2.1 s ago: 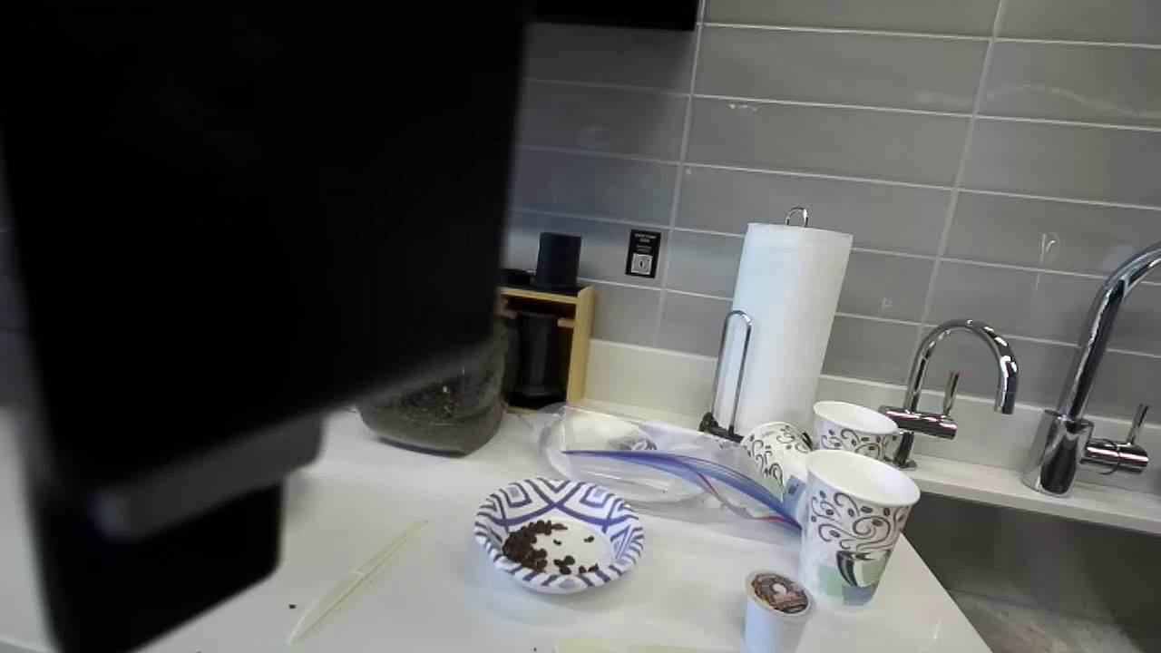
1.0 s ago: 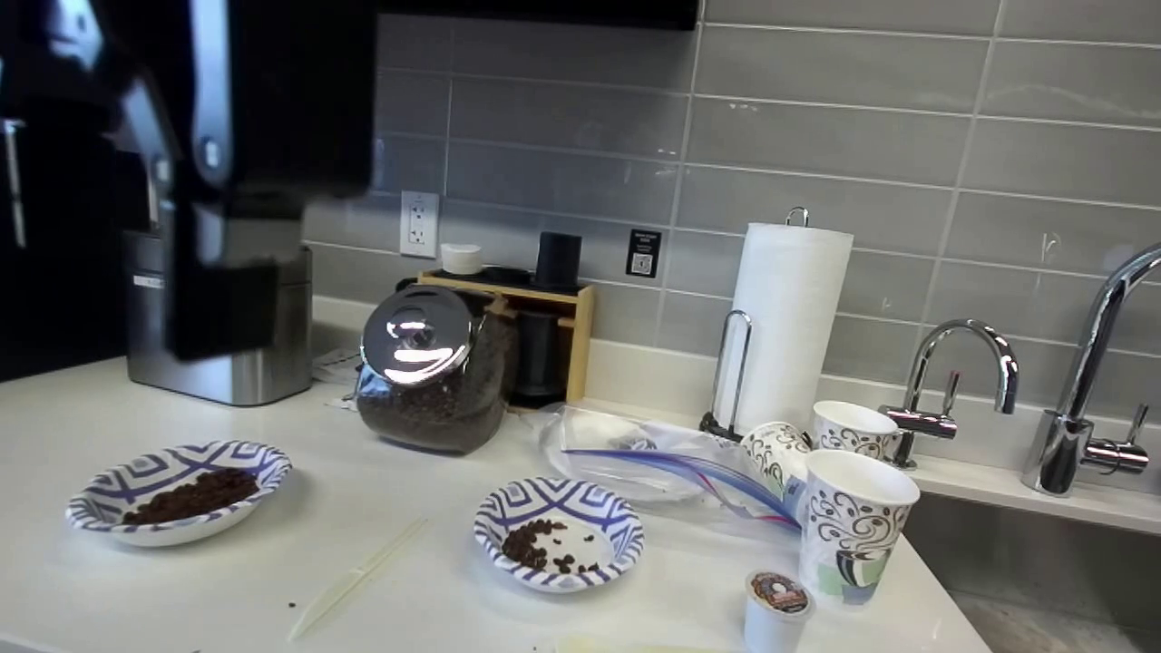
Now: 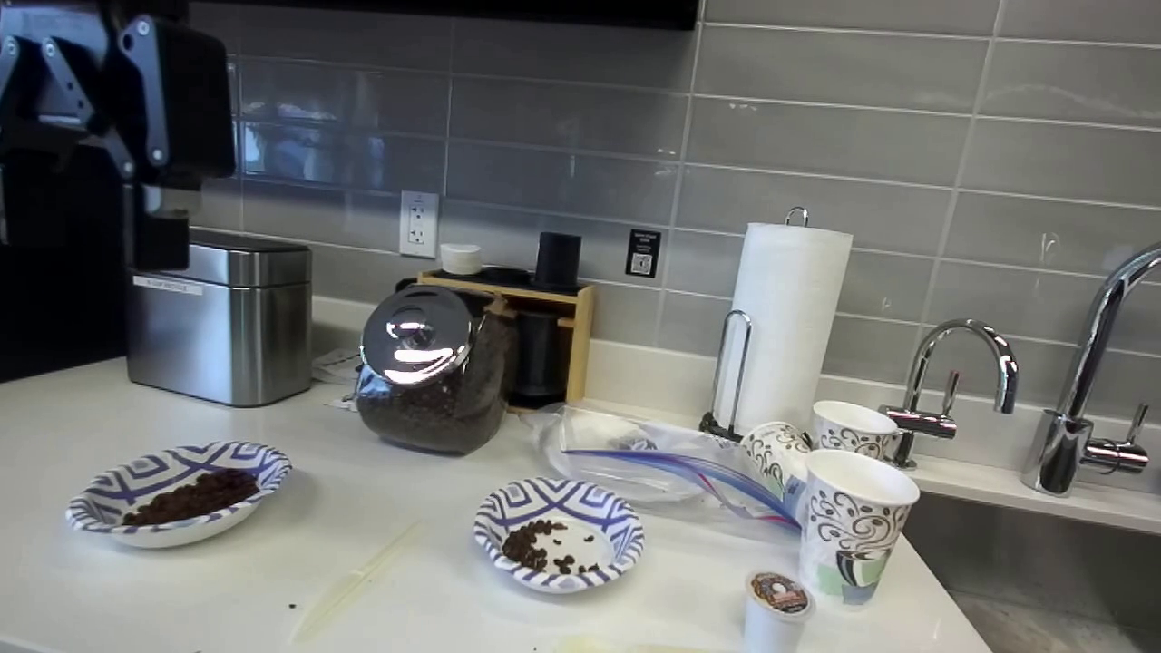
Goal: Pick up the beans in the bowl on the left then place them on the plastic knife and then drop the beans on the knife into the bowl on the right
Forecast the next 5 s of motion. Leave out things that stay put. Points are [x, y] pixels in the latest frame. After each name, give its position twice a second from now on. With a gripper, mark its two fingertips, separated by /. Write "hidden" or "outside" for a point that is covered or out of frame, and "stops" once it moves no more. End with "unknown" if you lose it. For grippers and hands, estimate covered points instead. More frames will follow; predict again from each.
gripper: [161, 271]/[42, 249] [116, 319]/outside [172, 371]/[65, 367] [179, 394]/[74, 388] [203, 434]/[108, 423] [230, 465]/[147, 447] [248, 481]/[169, 463] [254, 491]/[182, 473] [254, 497]/[183, 479] [244, 496]/[202, 485] [241, 494]/[205, 485]

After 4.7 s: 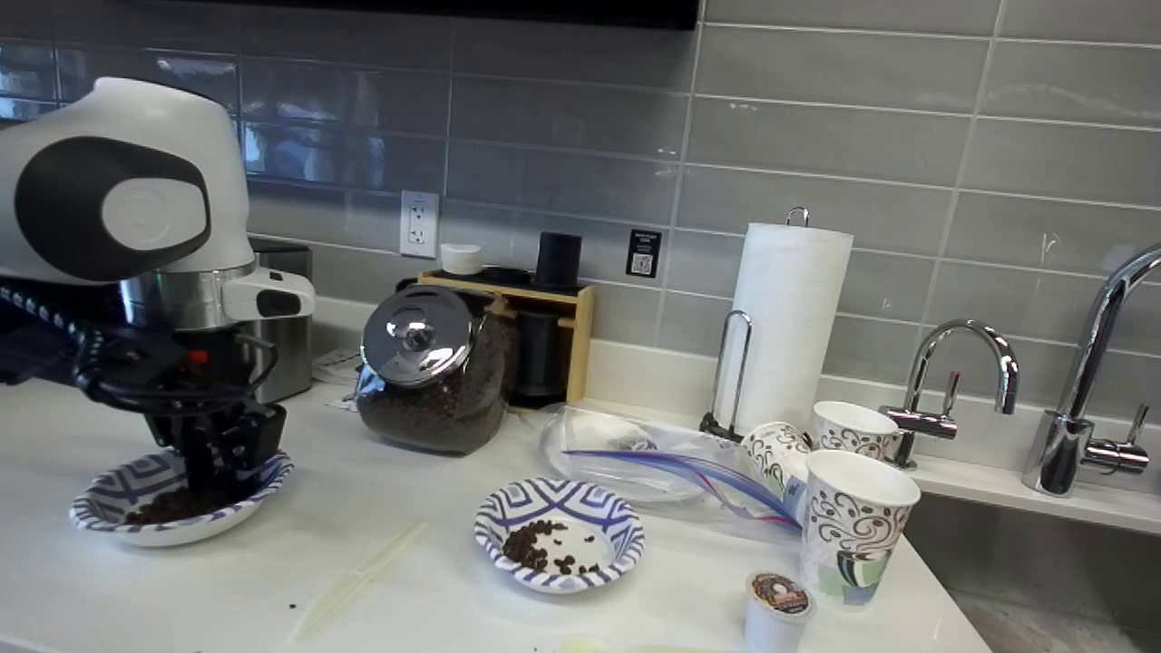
small clump of brown beans: [216, 493] [216, 493] [217, 492] [221, 489] [225, 486] [229, 476] [234, 461] [253, 477] [288, 526] [307, 553] [306, 570]
gripper: [242, 495]/[204, 486] [240, 493]/[207, 485] [240, 492]/[209, 485] [236, 488]/[215, 482] [234, 480]/[223, 478] [234, 473]/[226, 471] [241, 452]/[233, 451] [259, 476]/[250, 474] [301, 530]/[290, 528] [323, 559]/[312, 556] [317, 574]/[306, 571]

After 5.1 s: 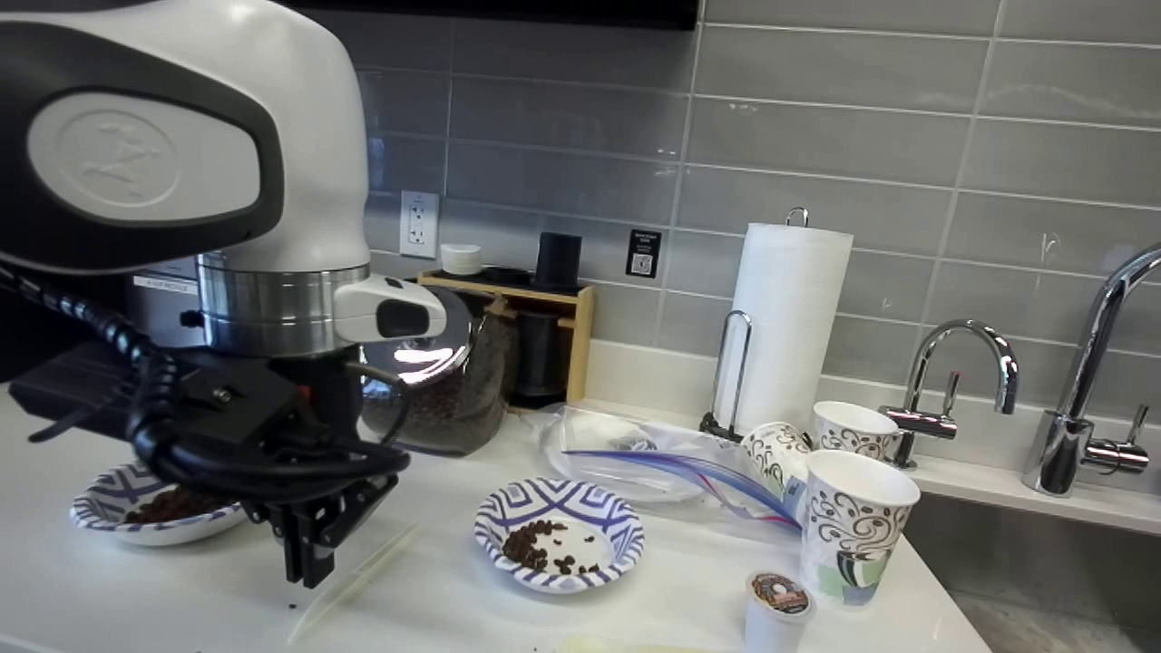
small clump of brown beans: [305, 575] [309, 582] [324, 582] [333, 579] stops
gripper: [317, 577]/[306, 574] [320, 586]/[310, 583] [337, 586]/[326, 583] [345, 582]/[335, 578] [345, 581]/[335, 578] [376, 575]/[319, 558] [403, 558]/[311, 531] [416, 556]/[324, 529] [431, 549]/[347, 525] [413, 560]/[361, 544] [409, 558]/[367, 544]

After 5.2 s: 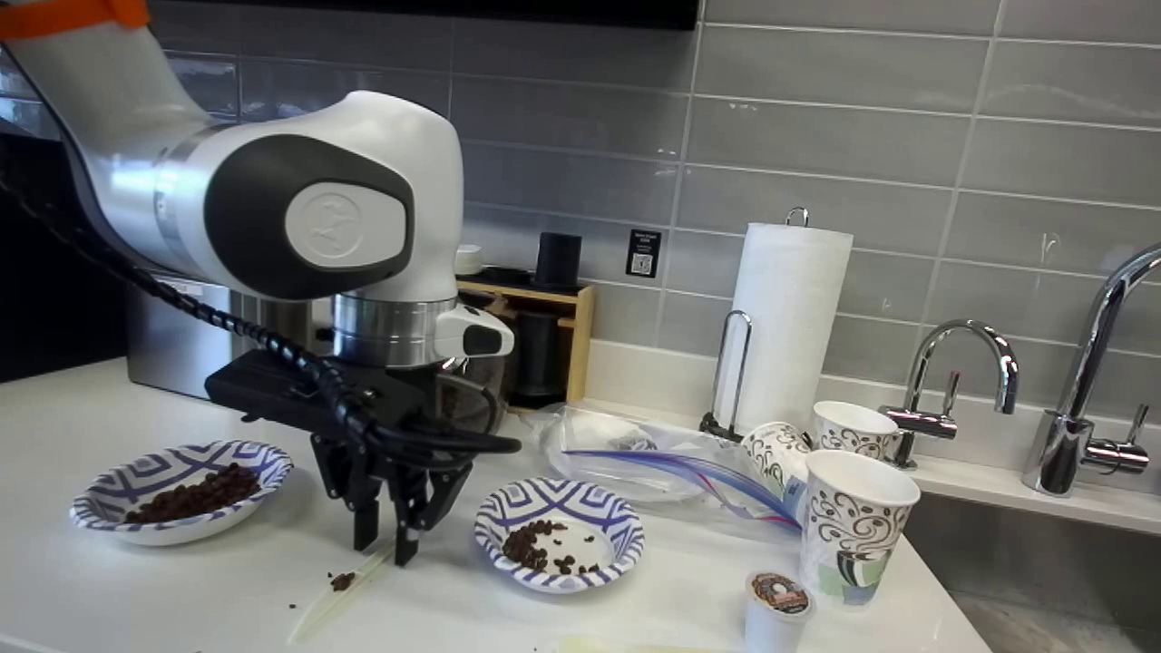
translucent plastic knife: [356, 580] [356, 581] [356, 582] [356, 582] [358, 576] [365, 561] [372, 546] [401, 519] [424, 502] [454, 494] [501, 475]
small clump of brown beans: [341, 580] [341, 581] [343, 582] [343, 581] [345, 575] [351, 561] [357, 548] [388, 521] [412, 504] [442, 496] [491, 477]
gripper: [406, 559]/[367, 546] [399, 561]/[371, 552] [391, 561]/[376, 556] [392, 559]/[380, 555] [389, 558]/[377, 554] [396, 547]/[383, 544] [404, 531]/[392, 528] [442, 500]/[430, 496] [452, 491]/[439, 487] [487, 485]/[475, 481] [533, 461]/[520, 457]

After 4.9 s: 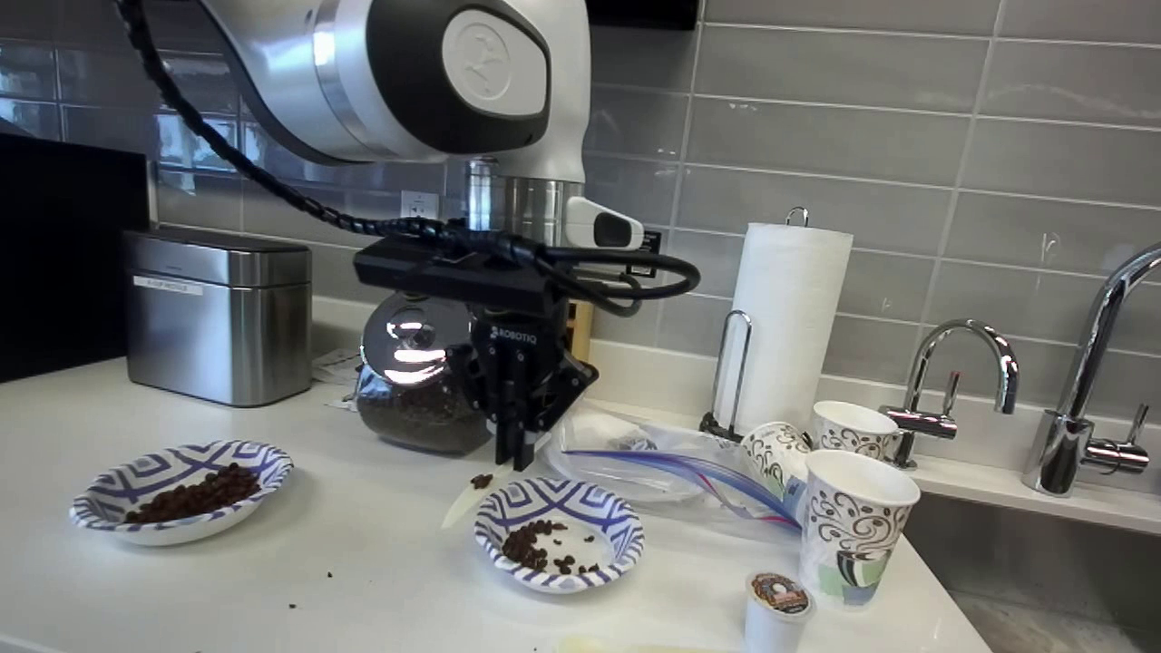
translucent plastic knife: [492, 479] [528, 465] [564, 450] [587, 434] [602, 418] [609, 405] [608, 400] [579, 401] [527, 411] [463, 432] [400, 456]
small clump of brown beans: [481, 481] [518, 466] [555, 452] [580, 436] [596, 419] [547, 521] stops
gripper: [522, 468]/[510, 465] [558, 446]/[546, 443] [599, 436]/[586, 433] [616, 426]/[603, 423] [635, 405]/[622, 403] [642, 379]/[630, 378] [635, 370]/[623, 368] [634, 370]/[622, 368] [538, 386]/[526, 383] [488, 427]/[475, 424] [426, 439]/[413, 437]

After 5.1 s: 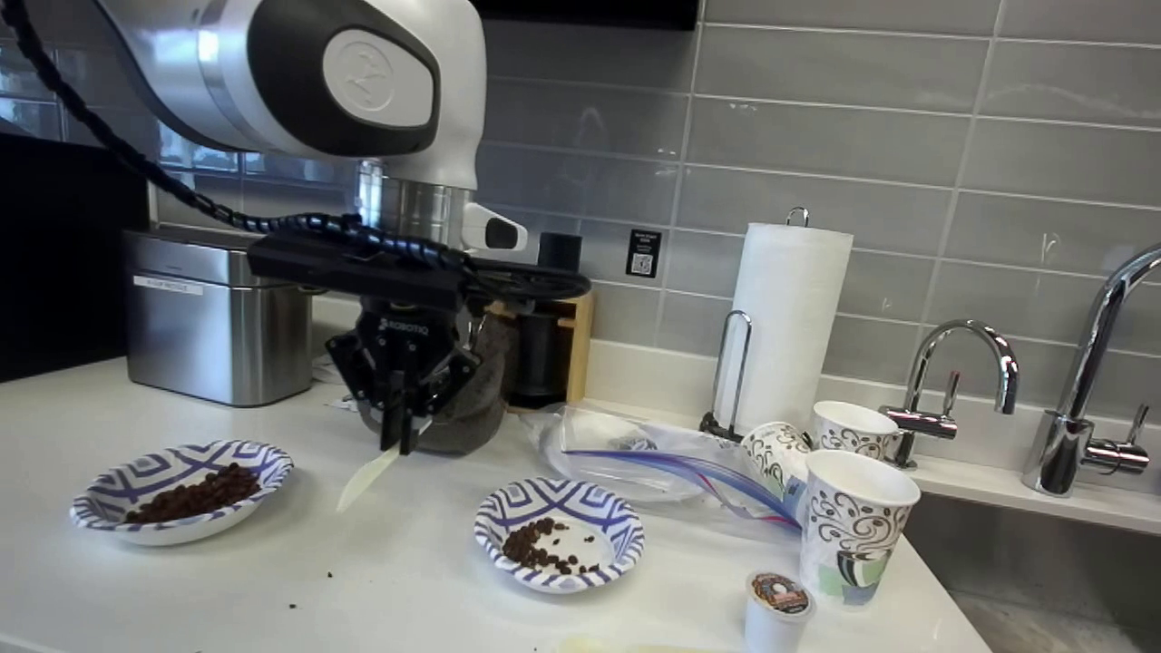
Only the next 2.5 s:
translucent plastic knife: [383, 463] [337, 524] [332, 555] [330, 579] stops
gripper: [408, 452]/[395, 450] [366, 512]/[353, 509] [358, 532]/[345, 528] [386, 535]/[325, 515] [422, 512]/[336, 484] [462, 436]/[371, 418]

